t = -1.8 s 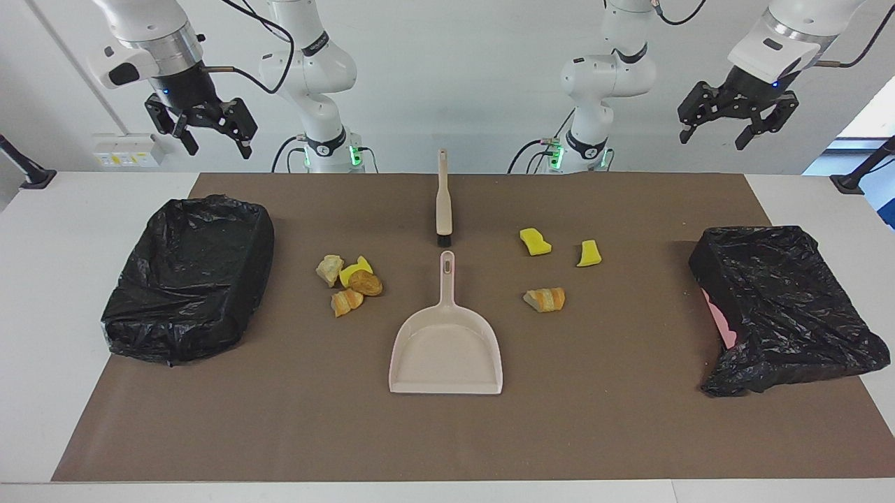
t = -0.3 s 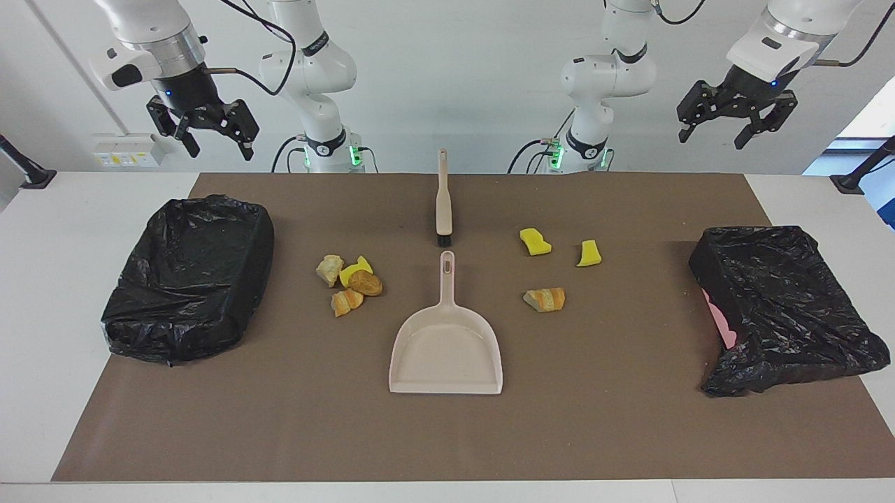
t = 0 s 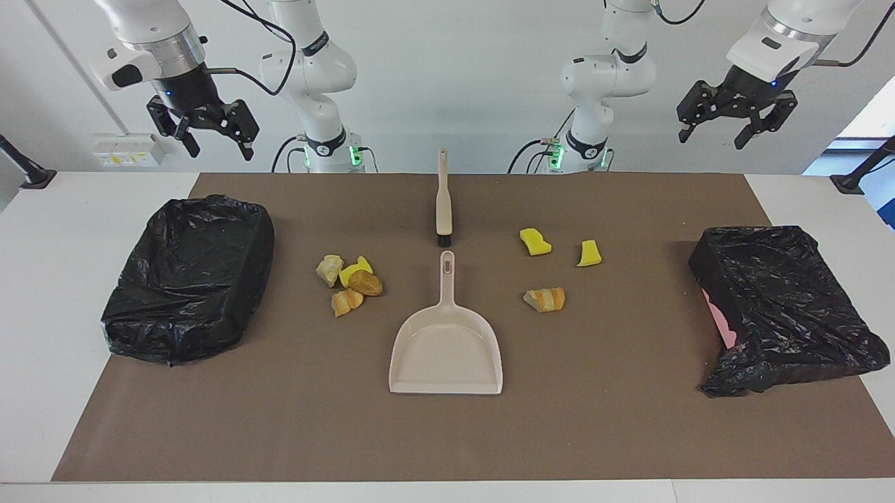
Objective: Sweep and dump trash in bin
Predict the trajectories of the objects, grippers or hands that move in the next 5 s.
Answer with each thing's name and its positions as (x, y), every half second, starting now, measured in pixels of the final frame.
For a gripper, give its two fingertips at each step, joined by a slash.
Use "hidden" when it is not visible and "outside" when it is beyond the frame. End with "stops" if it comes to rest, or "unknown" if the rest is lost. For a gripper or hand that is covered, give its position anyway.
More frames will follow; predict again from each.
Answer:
beige hand brush: (443, 203) (443, 203) (443, 203) (443, 203) (443, 203) (443, 203) (443, 203) (443, 203) (443, 203) (444, 204) (479, 202)
robot's left gripper: (686, 139)/(738, 144) (685, 139)/(737, 144) (667, 136)/(719, 143) (627, 133)/(677, 139) (547, 151)/(593, 155) (469, 163)/(508, 168) (433, 174)/(467, 179) (431, 172)/(463, 177) (430, 175)/(458, 179) (443, 177)/(452, 178) (463, 169)/(471, 169)

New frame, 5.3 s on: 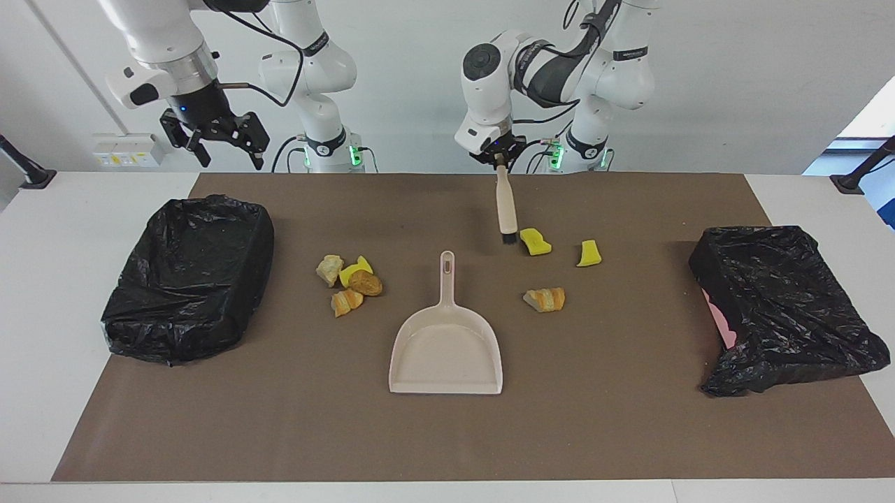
beige hand brush: (505, 201) (567, 213) (603, 221) (606, 224) (592, 234) (568, 242) (568, 241) (574, 239) (575, 239) (555, 231) (525, 230)
beige dustpan: (446, 342) (446, 342) (446, 342) (446, 342) (446, 342) (445, 344) (437, 333) (431, 290) (438, 265) (453, 252) (456, 250)
yellow sponge piece: (534, 242) (534, 242) (534, 242) (534, 242) (534, 242) (534, 242) (534, 242) (534, 242) (534, 242) (530, 241) (507, 239)
yellow sponge piece: (589, 253) (589, 253) (589, 253) (589, 253) (580, 257) (557, 268) (554, 268) (554, 268) (554, 268) (547, 268) (520, 268)
robot's left gripper: (499, 168)/(509, 167) (546, 182)/(555, 178) (575, 191)/(584, 186) (579, 198)/(587, 193) (563, 208)/(571, 206) (550, 213)/(558, 211) (556, 207)/(565, 206) (560, 209)/(569, 207) (558, 206)/(567, 205) (543, 199)/(552, 198) (501, 201)/(510, 200)
robot's right gripper: (212, 167)/(261, 169) (284, 223)/(332, 225) (385, 268)/(428, 273) (428, 278)/(468, 278) (432, 276)/(466, 276) (436, 281)/(449, 281) (378, 255)/(391, 249) (371, 238)/(379, 228) (387, 241)/(390, 231) (393, 241)/(395, 231) (396, 241)/(398, 231)

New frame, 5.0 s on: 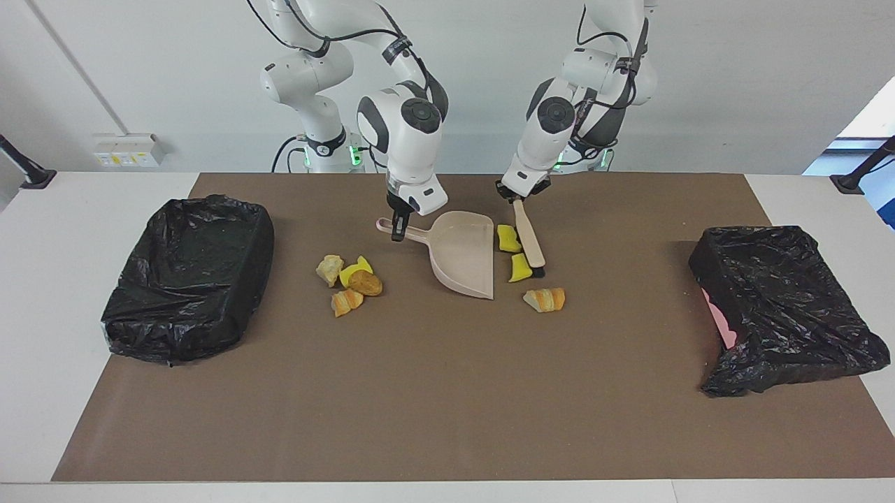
beige hand brush: (526, 231) (502, 231) (522, 247) (551, 263) (566, 275) (511, 248) (502, 216) (509, 197) (479, 187) (472, 189) (470, 190)
beige dustpan: (456, 250) (454, 250) (453, 251) (453, 251) (453, 251) (453, 251) (449, 254) (418, 255) (325, 241) (218, 223) (164, 214)
yellow sponge piece: (508, 239) (476, 235) (453, 242) (453, 242) (453, 242) (454, 240) (454, 236) (425, 235) (339, 221) (237, 206) (192, 200)
yellow sponge piece: (520, 268) (485, 270) (475, 272) (475, 272) (475, 272) (467, 268) (442, 257) (408, 258) (312, 242) (204, 223) (154, 217)
striped croissant piece: (545, 299) (545, 299) (545, 299) (545, 299) (531, 294) (487, 279) (458, 268) (425, 269) (330, 256) (221, 240) (175, 231)
robot's left gripper: (502, 201)/(511, 200) (482, 202)/(491, 201) (518, 219)/(527, 218) (576, 246)/(587, 246) (549, 237)/(559, 239) (497, 208)/(506, 210) (512, 179)/(522, 180) (503, 164)/(513, 164) (469, 161)/(478, 161) (463, 164)/(471, 164) (456, 165)/(476, 164)
robot's right gripper: (396, 241)/(398, 231) (395, 241)/(397, 231) (394, 243)/(396, 233) (393, 244)/(395, 234) (393, 243)/(395, 234) (393, 243)/(395, 234) (393, 244)/(395, 234) (365, 241)/(369, 231) (256, 217)/(264, 206) (133, 196)/(144, 186) (69, 187)/(77, 177)

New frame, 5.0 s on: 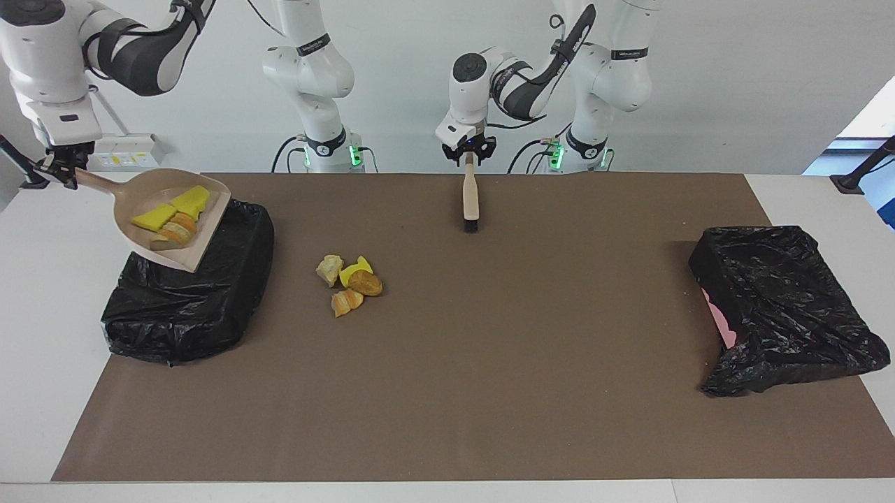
beige dustpan: (164, 214) (161, 217) (158, 218) (148, 221) (154, 221) (151, 219) (146, 205) (185, 173) (266, 201) (333, 246) (403, 294)
yellow sponge piece: (192, 200) (197, 206) (192, 207) (190, 215) (197, 215) (217, 222) stops
yellow sponge piece: (154, 217) (163, 224) (165, 228) (165, 236) (173, 236) (179, 239) (201, 241) (186, 250) stops
striped croissant piece: (175, 231) (185, 238) (187, 242) (202, 252) (229, 259) (214, 261) stops
robot's left gripper: (456, 165)/(476, 164) (460, 181)/(496, 182) (539, 177)/(584, 181) (612, 158)/(662, 161) (634, 167)/(685, 171) (642, 149)/(693, 154) (655, 151)/(707, 156) stops
robot's right gripper: (69, 187)/(77, 176) (75, 197)/(80, 186) (66, 196)/(71, 184) (55, 192)/(62, 180) (66, 188)/(72, 176) (64, 180)/(69, 168) (64, 168)/(67, 156) (97, 117)/(104, 107) (185, 140)/(196, 133) (281, 180)/(296, 177) (388, 223)/(402, 223)

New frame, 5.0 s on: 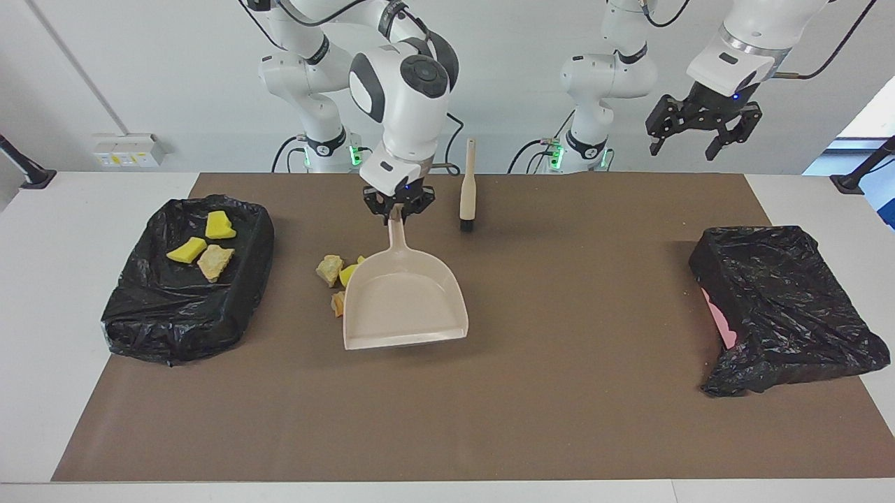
beige hand brush: (468, 190) (468, 190) (468, 190) (468, 190) (468, 190) (468, 190) (468, 190) (468, 190) (468, 190) (465, 192) (445, 196)
beige dustpan: (403, 293) (427, 314) (465, 338) (475, 340) (479, 337) (483, 335) (484, 334) (484, 334) (484, 334) (480, 333) (474, 324)
robot's left gripper: (657, 152)/(709, 156) (657, 152)/(709, 156) (657, 152)/(709, 156) (656, 152)/(708, 156) (655, 154)/(707, 158) (633, 172)/(686, 179) (566, 221)/(613, 233) (494, 260)/(535, 269) (469, 280)/(508, 285) (474, 282)/(494, 285) (478, 275)/(491, 278)
robot's right gripper: (386, 222)/(400, 222) (454, 265)/(468, 266) (472, 273)/(486, 274) (477, 271)/(492, 271) (455, 236)/(494, 239) (449, 167)/(486, 170) (456, 162)/(489, 164) (460, 159)/(491, 161) (461, 161)/(482, 163) (465, 165)/(473, 165) (442, 167)/(451, 167)

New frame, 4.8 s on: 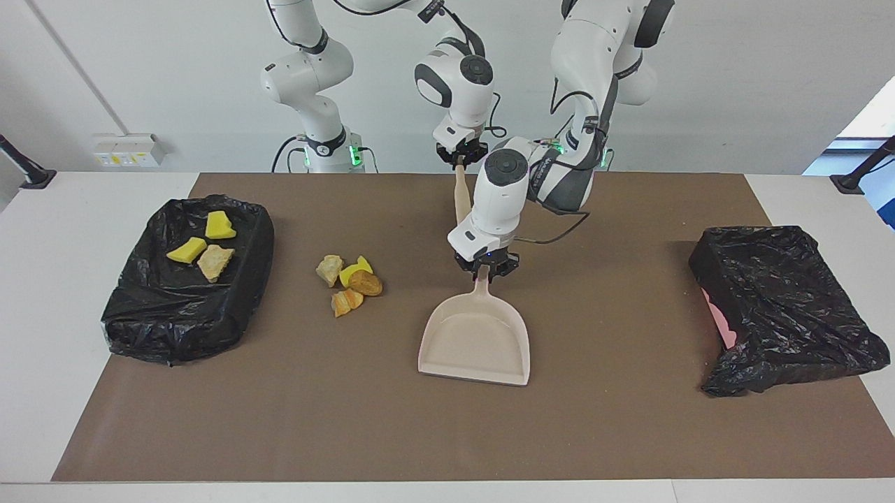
beige hand brush: (461, 194) (409, 201) (326, 235) (300, 257) (324, 267) (399, 247) (408, 233) (378, 235) (394, 222) (421, 211) (441, 207)
beige dustpan: (475, 333) (472, 306) (468, 293) (460, 272) (456, 260) (459, 255) (460, 254) (463, 254) (512, 269) (593, 276) (705, 272)
pale bread chunk: (330, 268) (330, 268) (330, 268) (332, 267) (340, 264) (412, 244) (429, 238) (433, 236) (481, 247) (557, 251) (660, 250)
yellow and green sponge piece: (355, 271) (355, 271) (355, 271) (357, 270) (365, 267) (425, 238) (442, 229) (447, 229) (497, 241) (576, 245) (682, 239)
brown bread roll: (365, 284) (365, 284) (365, 284) (366, 283) (368, 281) (441, 255) (449, 251) (453, 251) (500, 267) (579, 272) (690, 267)
striped croissant piece: (347, 302) (347, 302) (347, 302) (348, 302) (353, 300) (434, 278) (448, 275) (449, 275) (496, 290) (576, 298) (693, 295)
robot's left gripper: (475, 280)/(488, 281) (494, 251)/(506, 256) (505, 247)/(515, 256) (499, 233)/(506, 242) (496, 226)/(502, 235) (497, 222)/(503, 231) (498, 222)/(504, 231) (504, 225)/(509, 235) (546, 242)/(552, 253) (639, 247)/(646, 259) (757, 232)/(770, 243)
robot's right gripper: (455, 168)/(463, 169) (402, 164)/(412, 164) (317, 193)/(327, 192) (281, 221)/(292, 220) (305, 233)/(315, 230) (383, 217)/(392, 213) (390, 200)/(399, 197) (362, 195)/(372, 194) (373, 186)/(383, 186) (421, 174)/(431, 174) (440, 175)/(449, 176)

